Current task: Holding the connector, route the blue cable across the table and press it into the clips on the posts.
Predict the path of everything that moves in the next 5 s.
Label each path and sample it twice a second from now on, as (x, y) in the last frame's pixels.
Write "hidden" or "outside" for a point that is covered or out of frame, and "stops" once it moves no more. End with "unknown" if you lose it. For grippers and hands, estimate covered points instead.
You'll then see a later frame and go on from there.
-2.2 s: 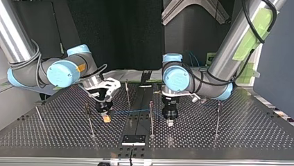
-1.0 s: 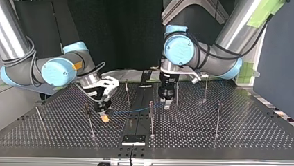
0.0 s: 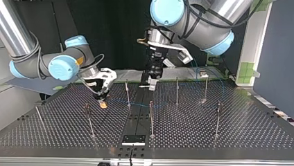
robot's left gripper: (151, 86) (133, 86) (134, 94) (132, 102) (133, 118) (134, 120) (134, 119) (133, 119) (133, 118) (134, 116) (134, 114)
robot's right gripper: (106, 101) (99, 103) (97, 103) (97, 103) (97, 103) (96, 104) (92, 105) stops

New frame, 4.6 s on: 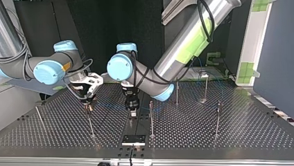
blue cable with connector: (163, 96) (163, 95) (162, 94) (162, 94) (162, 91) (162, 89) (162, 87) (161, 86) (159, 86) (155, 86) (154, 87)
robot's left gripper: (134, 115) (134, 114) (131, 112) (132, 107) (133, 99) (135, 95) (138, 86) (142, 78) (145, 74) (140, 79) (140, 83)
robot's right gripper: (92, 105) (93, 104) (93, 104) (93, 103) (95, 94) (97, 82) (97, 78) (99, 77) (98, 80) (97, 80) (93, 81)

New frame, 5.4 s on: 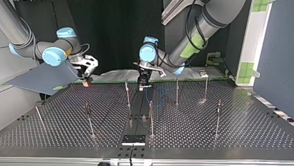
robot's left gripper: (141, 90) (143, 97) (147, 96) (142, 92) (134, 81) (125, 71) (115, 69) (115, 76) (115, 84) (113, 84) (112, 87)
robot's right gripper: (89, 81) (82, 85) (81, 86) (82, 86) (84, 87) (87, 87) (90, 86) stops

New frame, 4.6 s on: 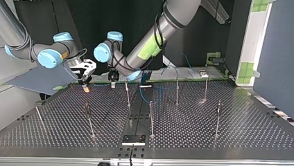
blue cable with connector: (150, 87) (150, 87) (150, 87) (148, 88) (146, 89) (144, 91) (143, 92) (141, 94) (140, 95) stops
robot's left gripper: (114, 85) (112, 87) (112, 87) (111, 91) (107, 97) (102, 100) (101, 104) (102, 111) (110, 115) (111, 115) (110, 107)
robot's right gripper: (90, 87) (90, 87) (90, 87) (84, 92) (74, 99) (74, 100) (69, 105) (68, 107) (64, 113) (60, 114) (61, 113)

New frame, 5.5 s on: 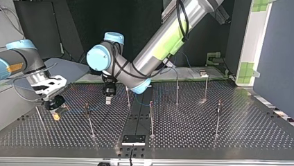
robot's left gripper: (109, 100) (105, 99) (109, 100) (112, 97) (117, 89) (123, 81) (128, 74) (134, 66) (139, 59) (145, 52) (152, 44)
robot's right gripper: (62, 113) (63, 113) (64, 113) (65, 113) (65, 113) (65, 113) (65, 112) (66, 112) (66, 112) (66, 112) (70, 110)

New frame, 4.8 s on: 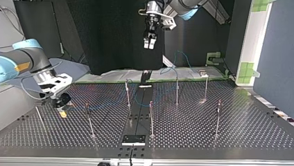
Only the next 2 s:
robot's left gripper: (149, 47) (154, 42) stops

